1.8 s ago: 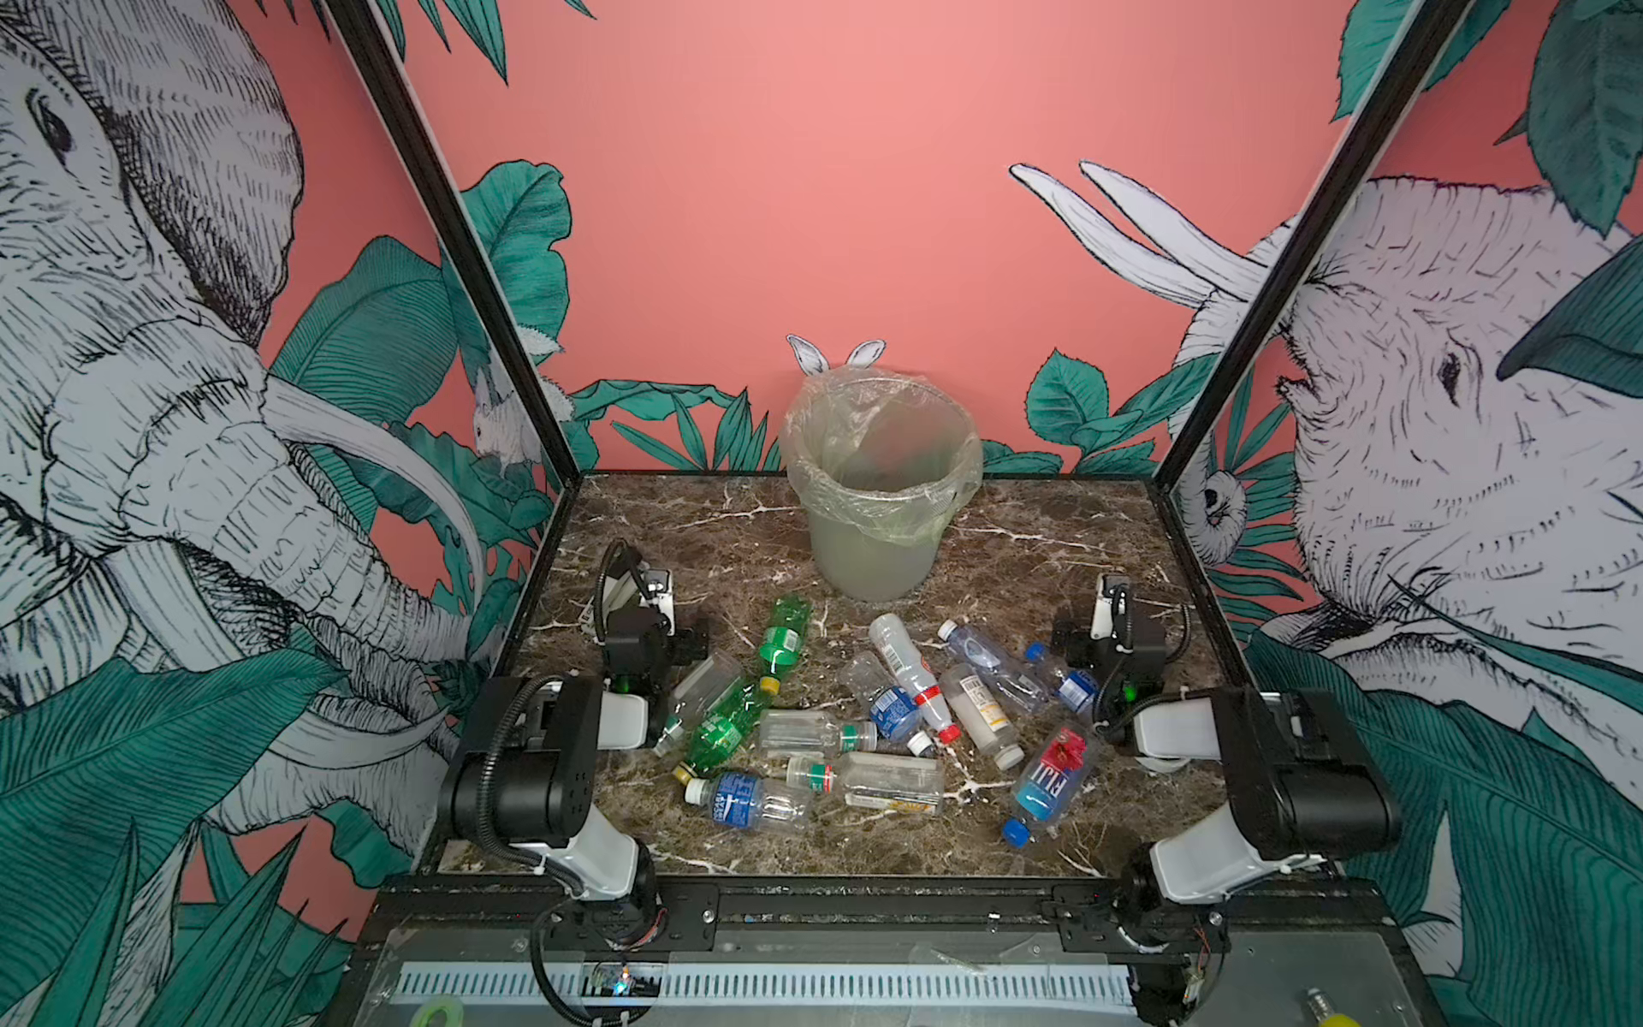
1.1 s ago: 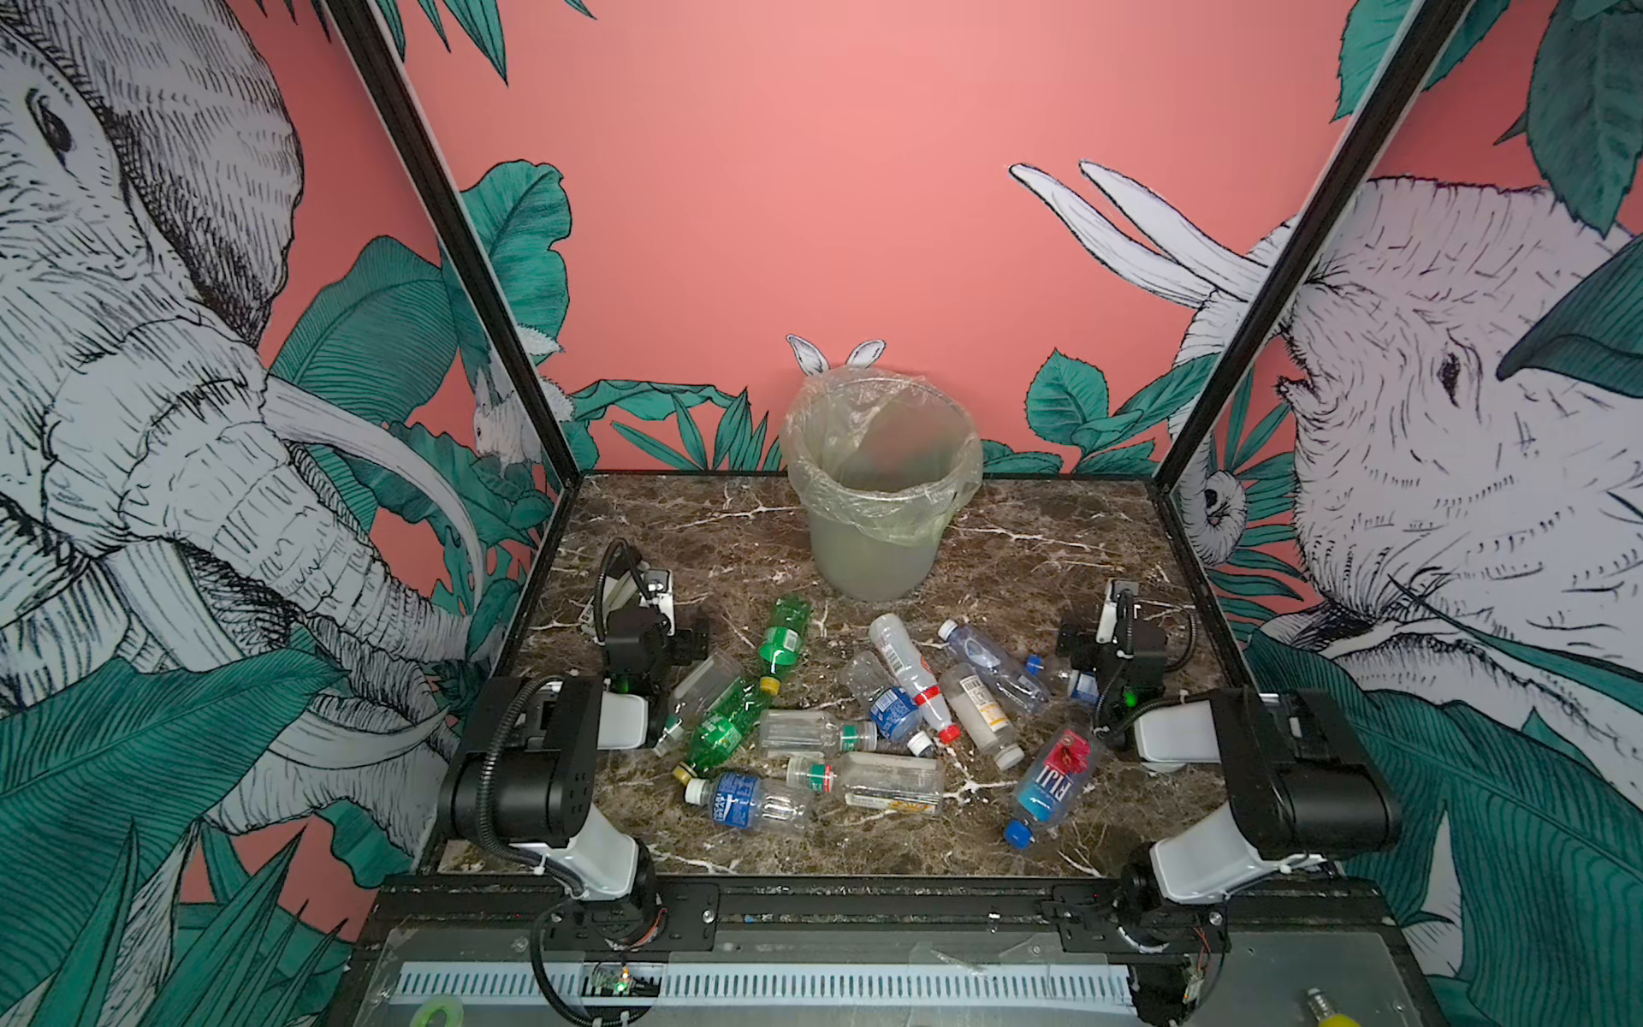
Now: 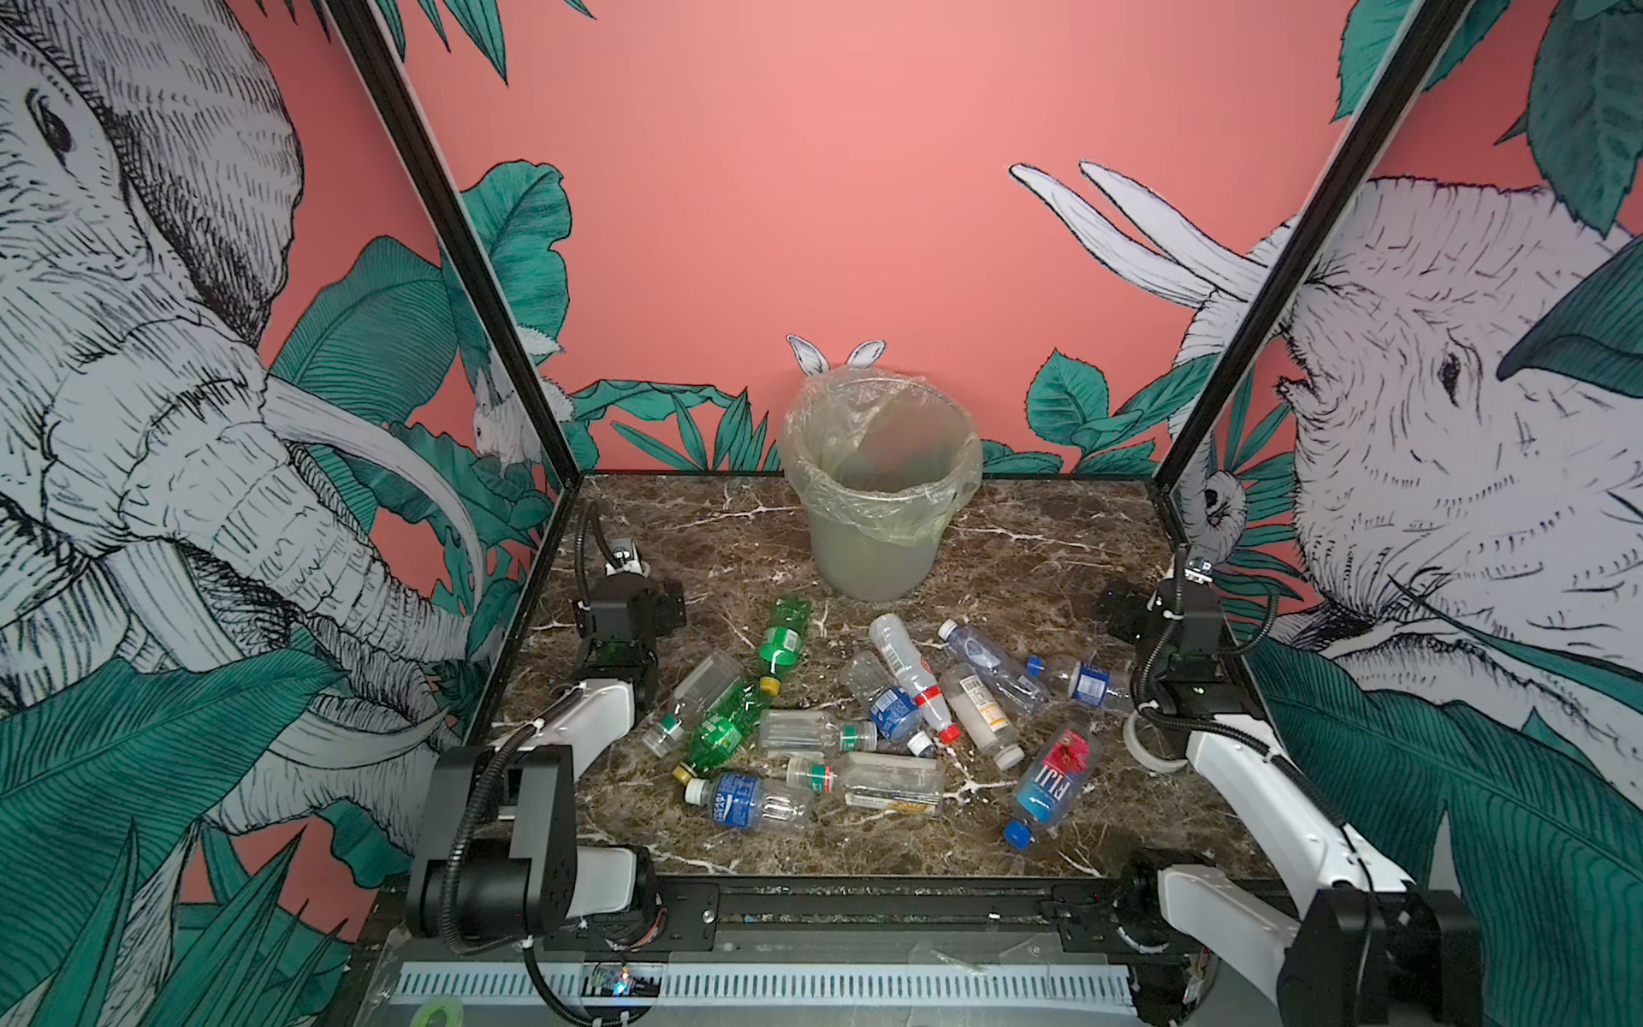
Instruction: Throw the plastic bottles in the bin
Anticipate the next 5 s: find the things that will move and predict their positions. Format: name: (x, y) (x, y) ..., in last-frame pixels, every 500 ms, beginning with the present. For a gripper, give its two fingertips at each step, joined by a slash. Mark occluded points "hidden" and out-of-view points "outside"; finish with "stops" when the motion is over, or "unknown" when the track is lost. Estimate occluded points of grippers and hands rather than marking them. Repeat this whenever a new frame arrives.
square bottle with blue and red label: (1053, 778) (1053, 778) (1053, 778) (1053, 778) (1053, 778) (1054, 779) (1059, 751) (1043, 704) (1019, 657) (1000, 612) (986, 586)
left gripper: (683, 611)/(675, 583) (687, 609)/(673, 577) (703, 616)/(691, 580) (710, 632)/(702, 596) (714, 643)/(706, 607) (716, 650)/(709, 614) (720, 646)/(712, 610) stops
right gripper: (1099, 611)/(1112, 583) (1097, 634)/(1113, 600) (1081, 675)/(1101, 639) (1070, 728)/(1082, 690) (1077, 764)/(1057, 726) (1084, 784)/(1042, 751) (1088, 747)/(1047, 721) (1066, 695)/(1031, 669) (1040, 654)/(1009, 626) (1018, 619)/(990, 588) (1007, 591)/(982, 560)

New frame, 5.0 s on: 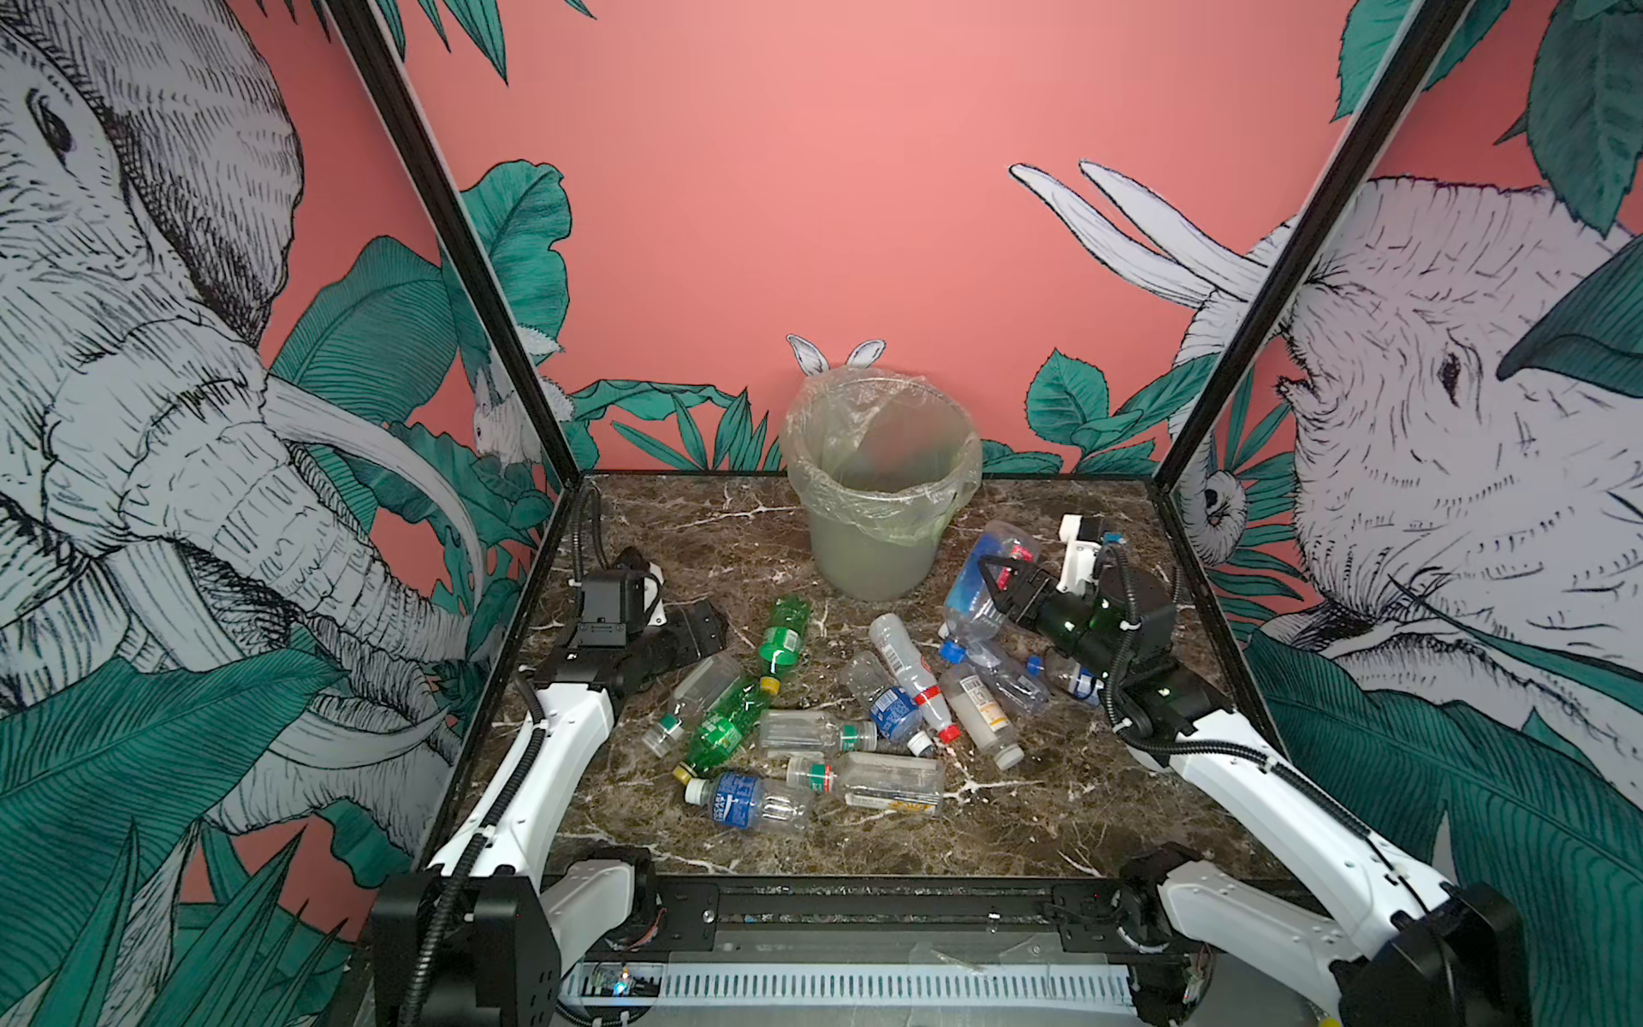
square bottle with blue and red label: (986, 585) (996, 591) (917, 491) hidden hidden hidden hidden hidden hidden hidden hidden
left gripper: (727, 639)/(719, 603) (729, 642)/(719, 606) (729, 638)/(719, 604) (731, 636)/(719, 602) (734, 636)/(719, 602) (733, 645)/(719, 612) (726, 670)/(715, 636) (724, 686)/(714, 650) (726, 690)/(692, 662) (724, 686)/(673, 678) (717, 679)/(664, 680)
right gripper: (1006, 591)/(981, 560) (1017, 593)/(994, 565) (949, 446)/(927, 409) (951, 442)/(935, 399) (993, 530)/(982, 487) (1001, 611)/(986, 568) (1010, 645)/(995, 602) (1014, 662)/(999, 619) stops

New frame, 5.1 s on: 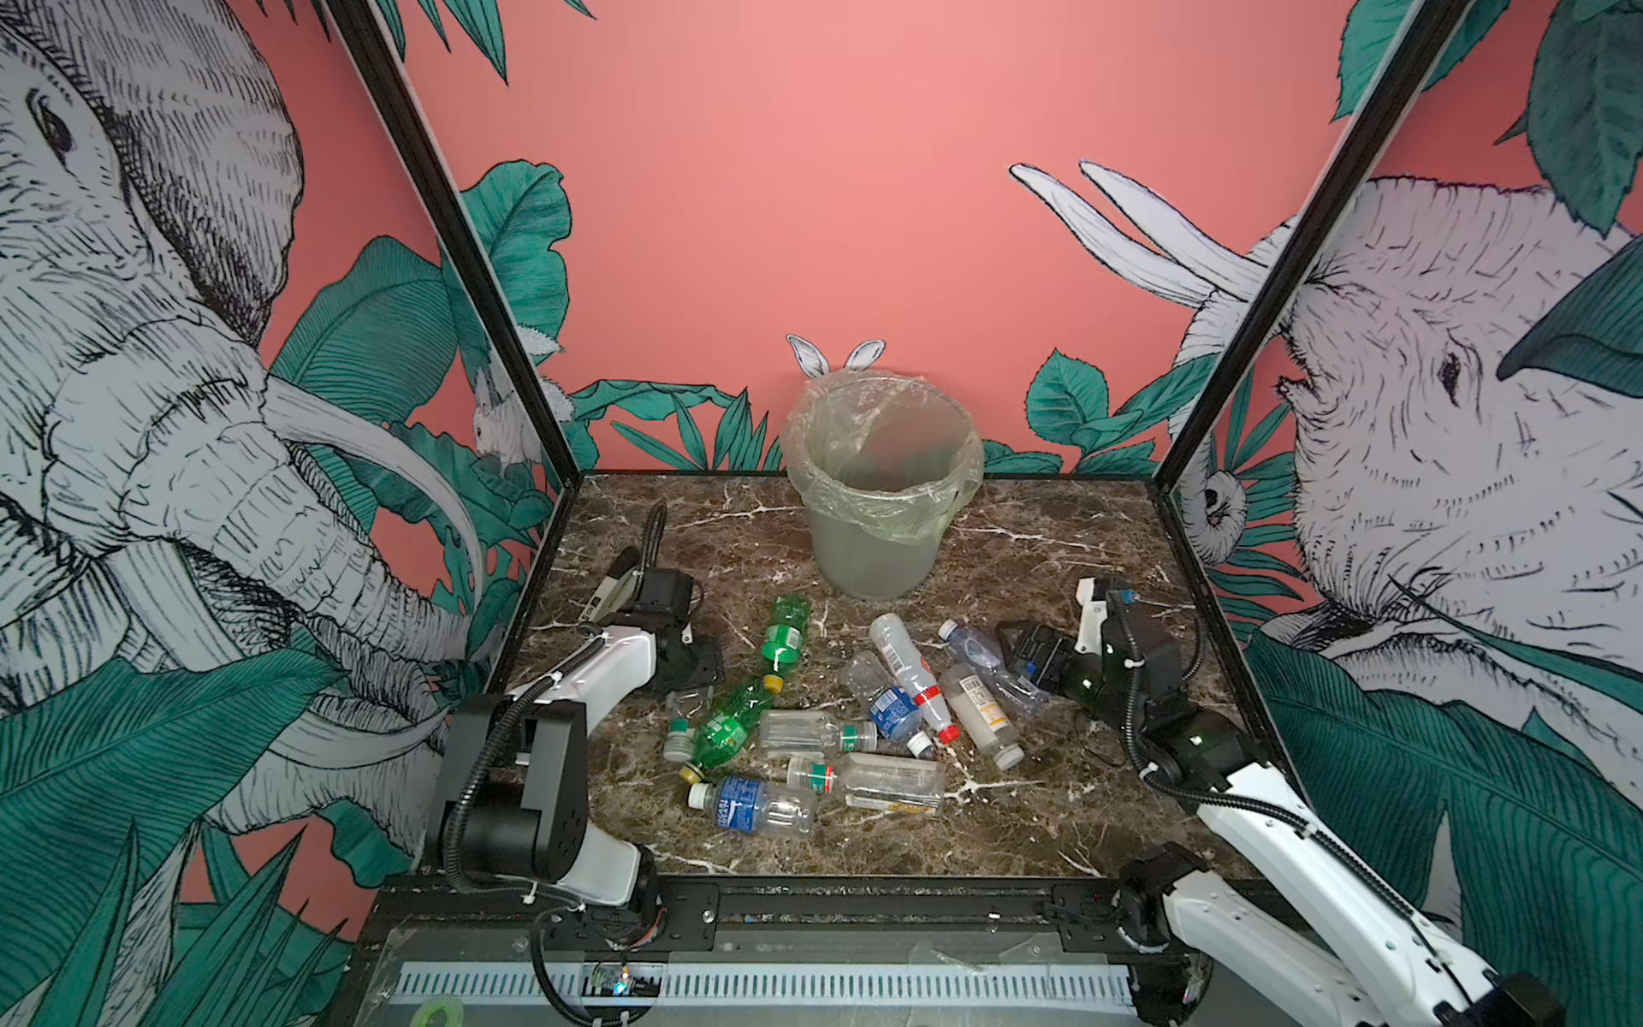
clear bottle with green neck band: (685, 703) (685, 701) (678, 688) (678, 677) (698, 646) (736, 623) (757, 608) (756, 520) (839, 426) hidden hidden
blue-label bottle with white cap: (755, 804) (752, 834) stops
left gripper: (716, 678)/(662, 680) (711, 675)/(662, 683) (703, 662)/(655, 668) (701, 650)/(655, 655) (717, 616)/(683, 623) (754, 584)/(723, 598) (771, 569)/(744, 587) (767, 481)/(739, 497) (852, 371)/(822, 381) (874, 295)/(833, 303) (860, 333)/(816, 330)
right gripper: (1009, 668)/(994, 624) (1009, 665)/(994, 621) (1009, 668)/(994, 626) (1015, 672)/(1002, 631) (1015, 671)/(1000, 630) (1012, 670)/(997, 629) (1011, 670)/(998, 629) (1014, 672)/(1001, 631) (1021, 671)/(1010, 630) (1035, 673)/(1023, 632) (1042, 681)/(1031, 642)

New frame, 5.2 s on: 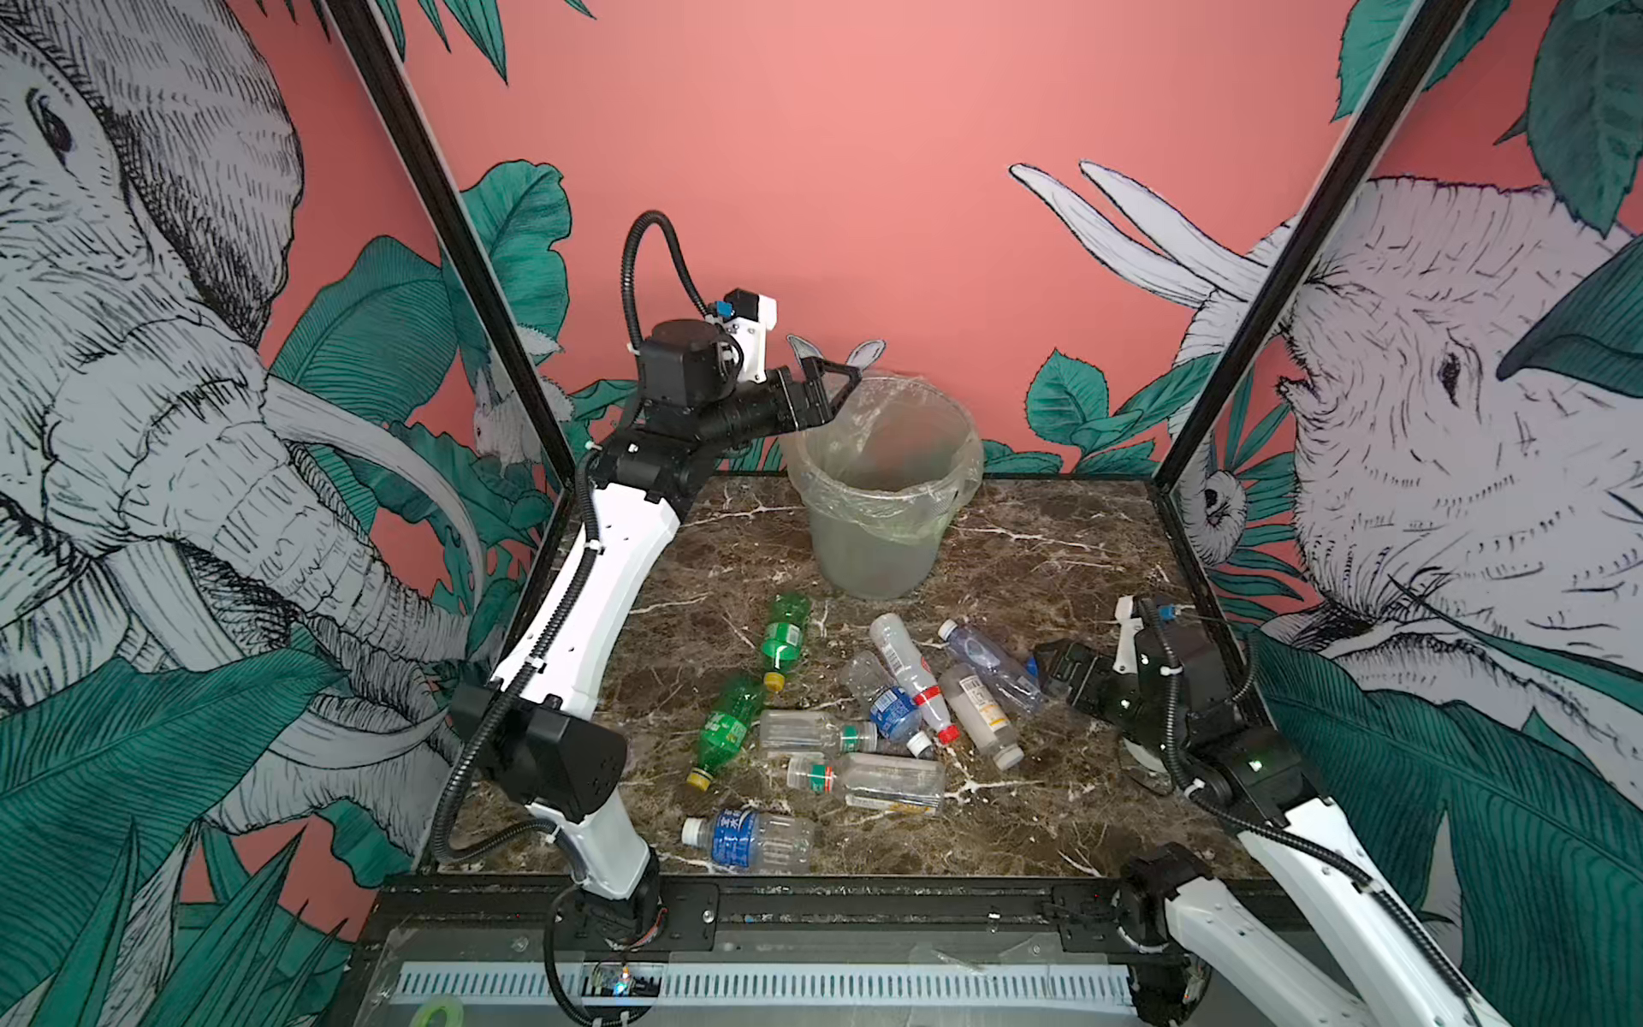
bottle with white and orange label: (981, 714) (981, 714) (981, 714) (981, 714) (981, 714) (981, 714) (981, 714) (981, 712) (981, 708) (982, 698) (985, 677)
left gripper: (860, 372)/(819, 362) (824, 426)/(783, 424) (785, 525)/(763, 502) (771, 578)/(752, 553) (754, 613)/(739, 584) (742, 638)/(731, 607) stops
right gripper: (1042, 686)/(1032, 647) (1035, 698)/(1030, 657) (1024, 711)/(1022, 673) (1007, 716)/(1004, 680) (991, 719)/(986, 683) (973, 719)/(971, 682) (960, 718)/(972, 682) (956, 719)/(986, 689) (959, 714)/(992, 692) (961, 699)/(998, 687) (962, 669)/(1003, 673)

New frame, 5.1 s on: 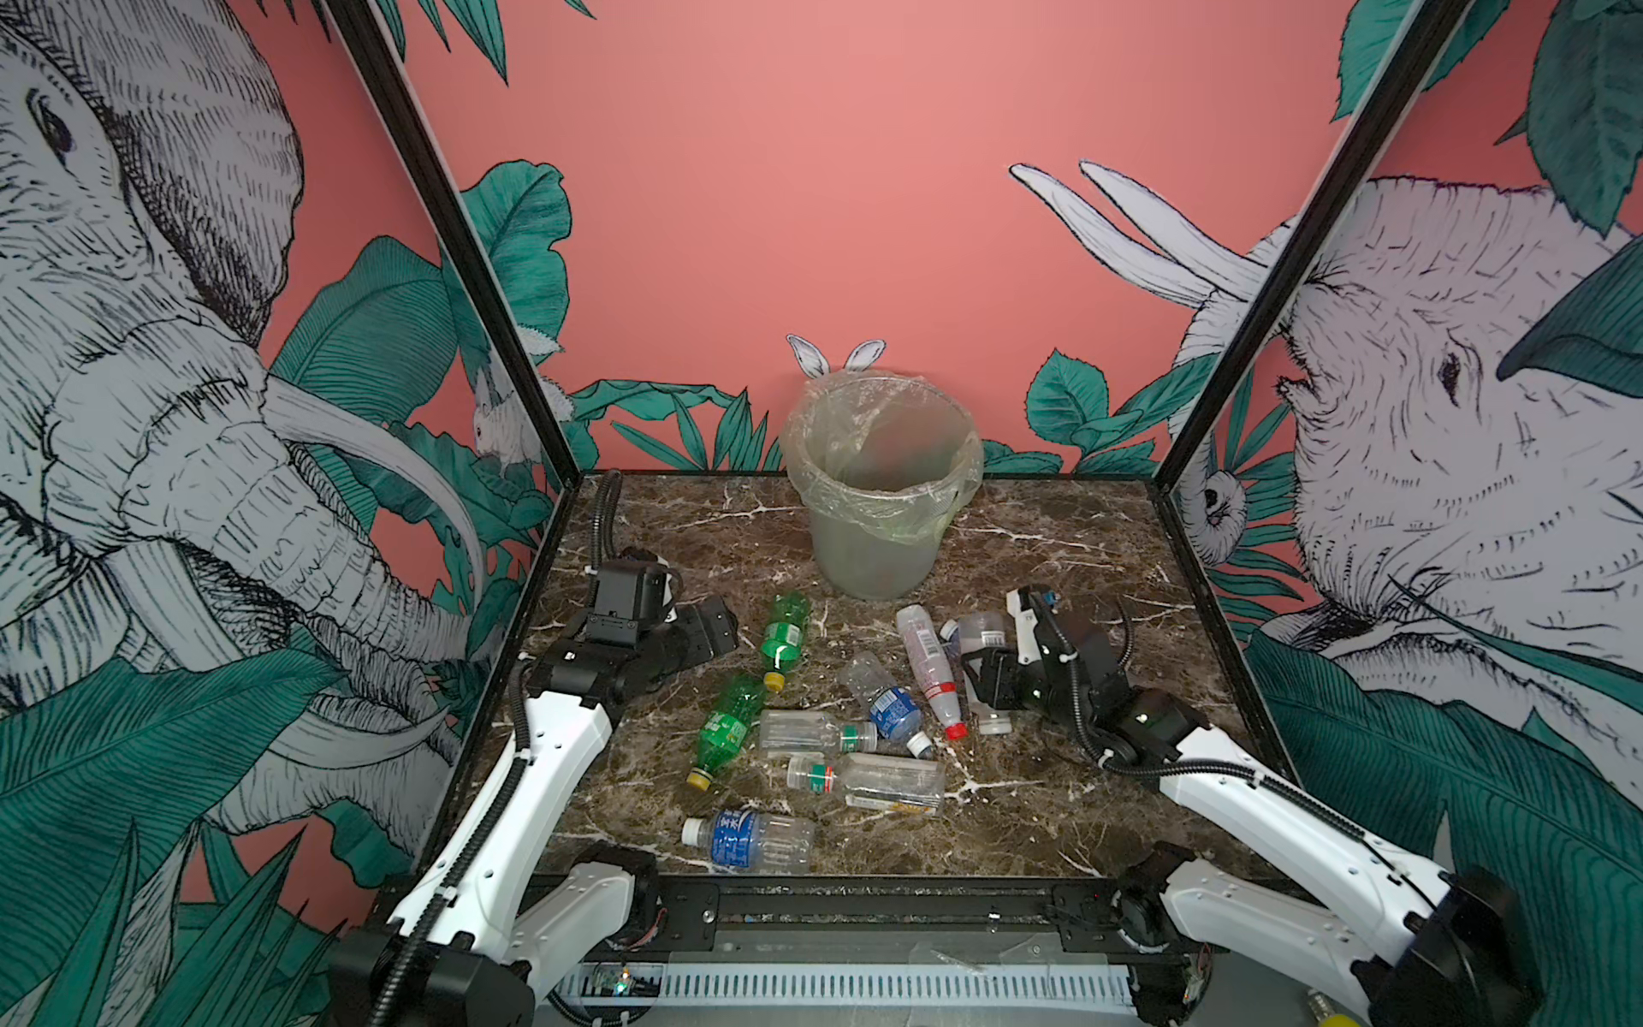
bottle with white and orange label: (986, 673) (985, 631) (978, 601) (924, 515) (880, 447) hidden hidden hidden hidden hidden hidden
left gripper: (739, 634)/(724, 601) (744, 638)/(729, 607) (752, 644)/(737, 616) (752, 647)/(737, 619) (752, 650)/(736, 621) (750, 651)/(735, 621) (748, 657)/(733, 626) (753, 686)/(738, 655) (751, 712)/(734, 676) (746, 719)/(725, 682) (744, 720)/(716, 689)
right gripper: (963, 662)/(1004, 670) (961, 618)/(1000, 629) (958, 588)/(994, 603) (903, 457)/(929, 485) (870, 375)/(888, 415) (918, 494)/(936, 537) (950, 573)/(968, 620) (959, 591)/(975, 638) stops

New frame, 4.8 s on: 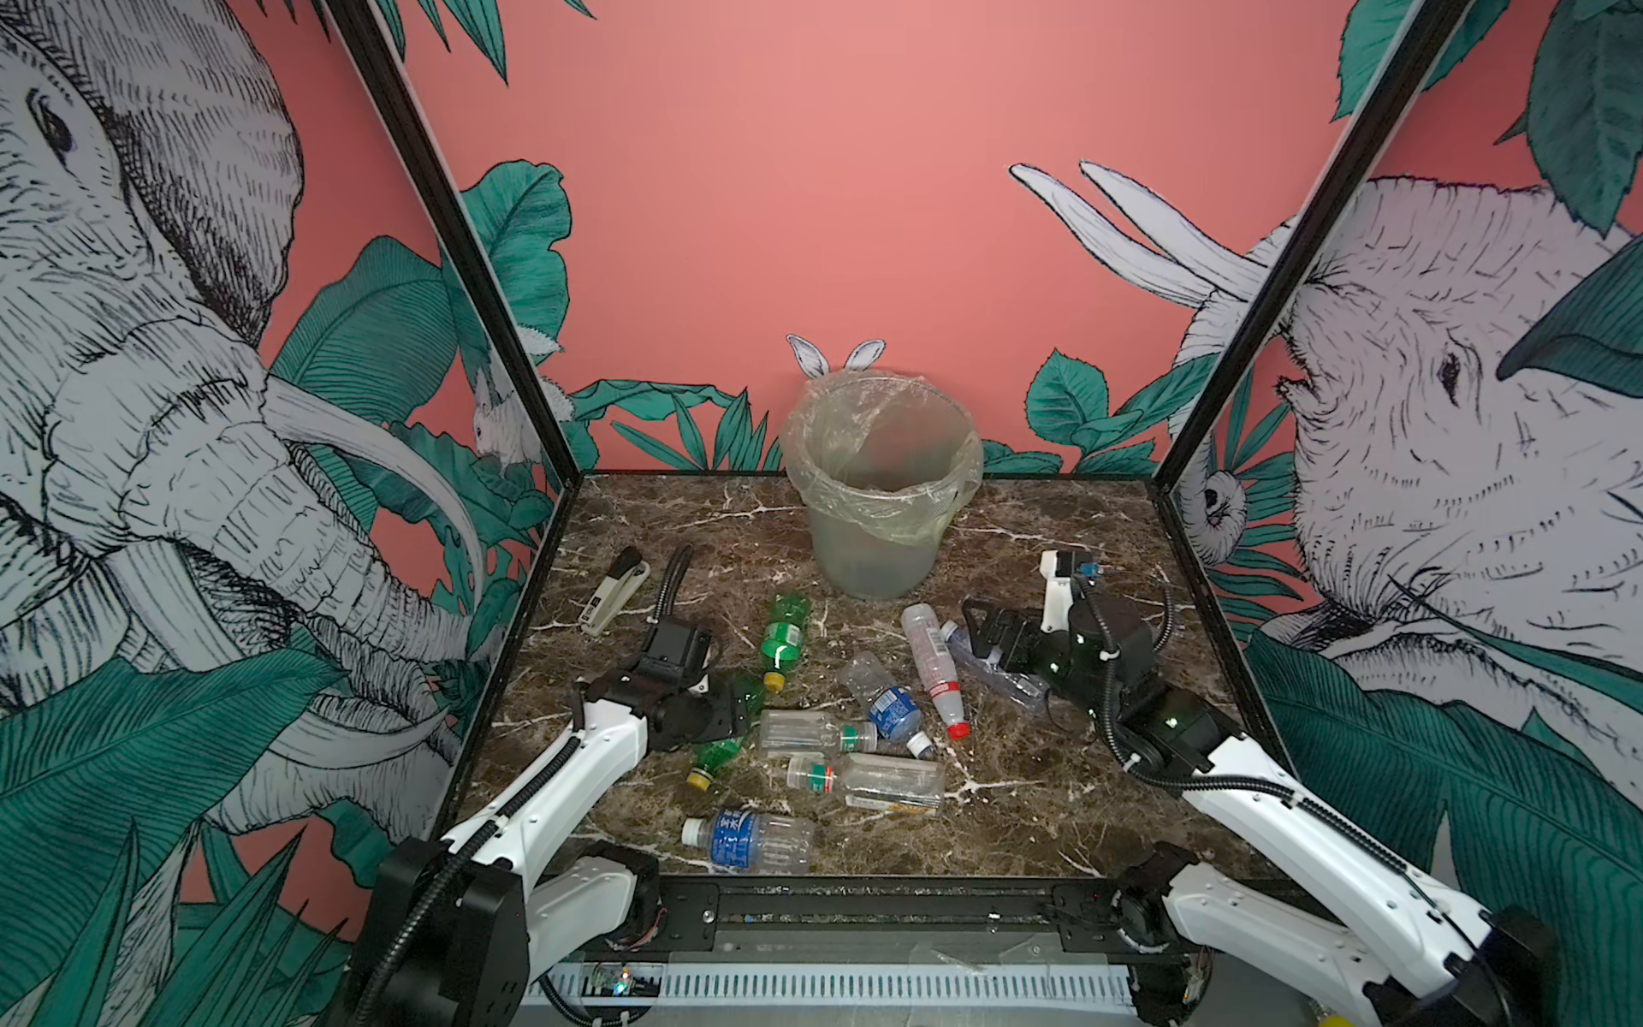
green bottle with yellow cap: (727, 727) (727, 727) (721, 728) (719, 728) (719, 716) (719, 698) (726, 675) (737, 650) (752, 616) (754, 587) (772, 501)
left gripper: (744, 719)/(721, 683) (744, 721)/(709, 698) (743, 721)/(696, 713) (742, 718)/(692, 717) (741, 704)/(694, 706) (740, 683)/(695, 688) (747, 658)/(704, 665) (760, 630)/(718, 639) (772, 593)/(734, 607) (767, 567)/(732, 588) (787, 479)/(752, 499)
right gripper: (963, 601)/(976, 650) (952, 601)/(967, 650) (948, 599)/(964, 648) (946, 600)/(961, 647) (944, 604)/(960, 649) (943, 609)/(960, 653) (944, 621)/(963, 663) (948, 638)/(968, 677) stops

